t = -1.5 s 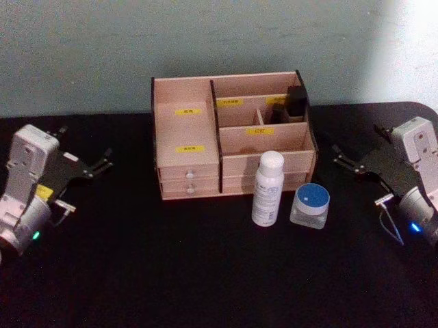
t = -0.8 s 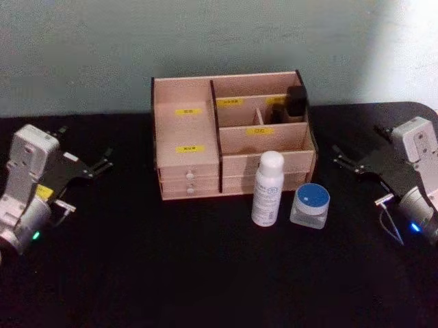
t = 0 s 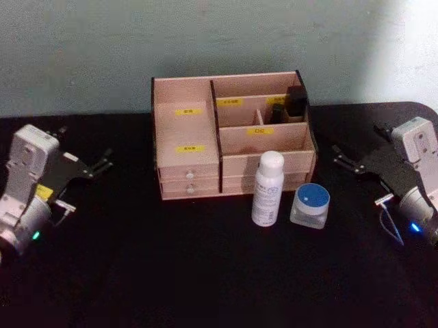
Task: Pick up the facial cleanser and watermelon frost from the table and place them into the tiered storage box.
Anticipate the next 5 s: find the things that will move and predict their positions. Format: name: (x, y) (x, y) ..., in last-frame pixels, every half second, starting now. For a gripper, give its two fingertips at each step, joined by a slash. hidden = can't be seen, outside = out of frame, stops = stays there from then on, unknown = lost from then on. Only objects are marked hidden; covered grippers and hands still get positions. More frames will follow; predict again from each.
robot's right gripper: (337, 147)/(377, 125) (340, 147)/(380, 125) (323, 169)/(361, 141) (292, 194)/(325, 163) (276, 201)/(306, 172) (265, 200)/(295, 172) (256, 196)/(285, 169) (252, 194)/(281, 168) (251, 196)/(280, 170) (251, 196)/(280, 170) (256, 190)/(274, 174)

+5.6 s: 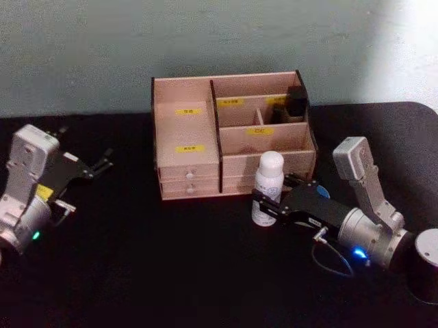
white cleanser bottle: (268, 189) (268, 190) (272, 166) (271, 142) (266, 119) (260, 96) (255, 87) (250, 88) (246, 89) (244, 96) (244, 101)
robot's right gripper: (256, 190)/(274, 174) (257, 191)/(274, 175) (261, 175)/(277, 158) (261, 133)/(279, 116) (259, 101)/(279, 87) (250, 90)/(269, 77) (242, 84)/(261, 72) (237, 83)/(256, 71) (234, 87)/(253, 75) (233, 96)/(251, 85) (235, 101)/(253, 91)

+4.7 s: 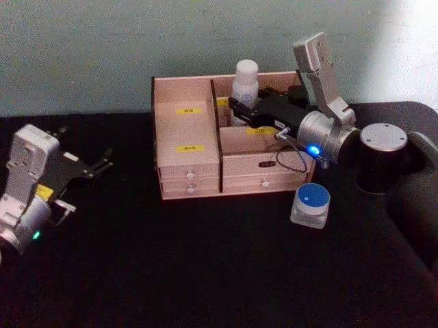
robot's right gripper: (233, 99)/(251, 88) (235, 102)/(253, 91) (234, 102)/(253, 91) (229, 106)/(260, 88) (230, 103)/(261, 85) (242, 87)/(275, 68) (281, 111)/(314, 88) (309, 159)/(339, 131) (316, 189)/(344, 162) (314, 204)/(341, 179) (310, 207)/(337, 183)

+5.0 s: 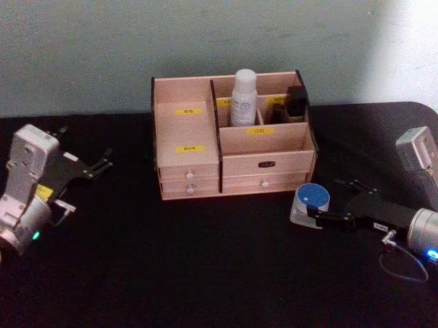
robot's right gripper: (310, 207)/(337, 183) (309, 210)/(336, 185) (307, 210)/(334, 185) (303, 208)/(330, 185) (302, 208)/(329, 185) (301, 209)/(327, 185) (300, 209)/(326, 185) (300, 209)/(327, 186) (303, 205)/(322, 188) stops

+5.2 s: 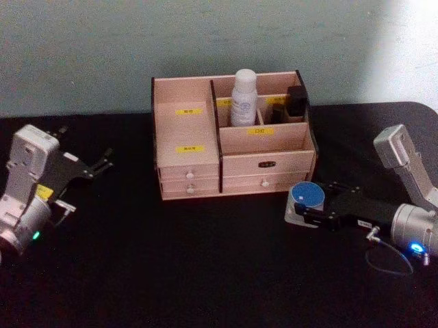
clear jar with blue lid: (305, 204) (279, 191) (250, 168) (229, 149) (211, 137) (199, 135) (192, 134) (186, 133) stops
robot's right gripper: (299, 204)/(317, 186) (273, 191)/(289, 170) (244, 169)/(259, 147) (221, 149)/(237, 127) (202, 137)/(218, 116) (190, 136)/(205, 115) (182, 135)/(197, 115) (178, 131)/(194, 113) (177, 132)/(193, 115) stops

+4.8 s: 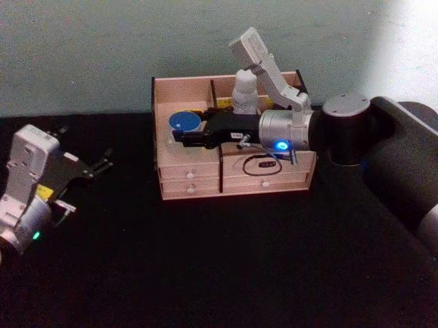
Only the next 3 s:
robot's right gripper: (176, 132)/(193, 115) (174, 136)/(197, 112) (174, 133)/(197, 108) (187, 112)/(213, 89) (255, 112)/(282, 87) (348, 71)/(390, 57) (355, 136)/(398, 128)

